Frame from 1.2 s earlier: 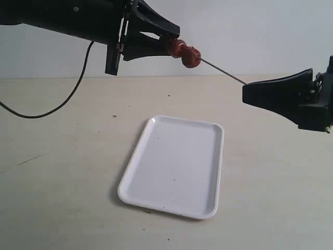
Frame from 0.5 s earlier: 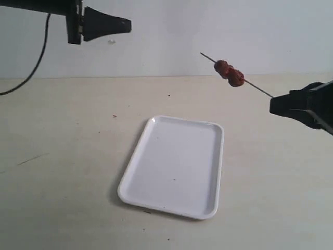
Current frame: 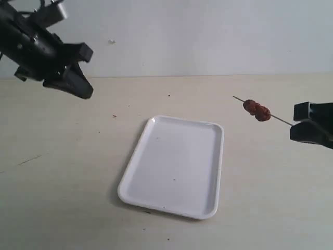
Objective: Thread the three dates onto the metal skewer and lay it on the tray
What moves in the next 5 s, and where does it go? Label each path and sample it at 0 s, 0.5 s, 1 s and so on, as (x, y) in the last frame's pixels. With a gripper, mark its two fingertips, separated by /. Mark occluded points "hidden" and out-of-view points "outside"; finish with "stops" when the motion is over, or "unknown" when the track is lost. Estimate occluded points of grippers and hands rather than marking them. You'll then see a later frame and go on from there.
thin metal skewer: (282, 120) (240, 111) hidden hidden (181, 165) (187, 168) stops
red date: (263, 114) (226, 107) hidden hidden hidden hidden (189, 147) stops
red date: (255, 109) (221, 103) hidden hidden hidden hidden (188, 139) stops
red date: (250, 106) (217, 99) hidden hidden hidden hidden (190, 132) stops
left gripper: (91, 53)/(90, 94) (97, 110)/(86, 136) (99, 119)/(87, 143) (97, 114)/(85, 136) (95, 110)/(84, 132) (95, 110)/(84, 131) (91, 105)/(80, 126) outside outside outside outside
right gripper: (296, 113)/(291, 132) (228, 96)/(243, 121) (168, 107)/(191, 128) (135, 135)/(164, 151) (125, 156)/(175, 176) (131, 145)/(196, 169) (161, 110)/(219, 127) outside outside outside outside

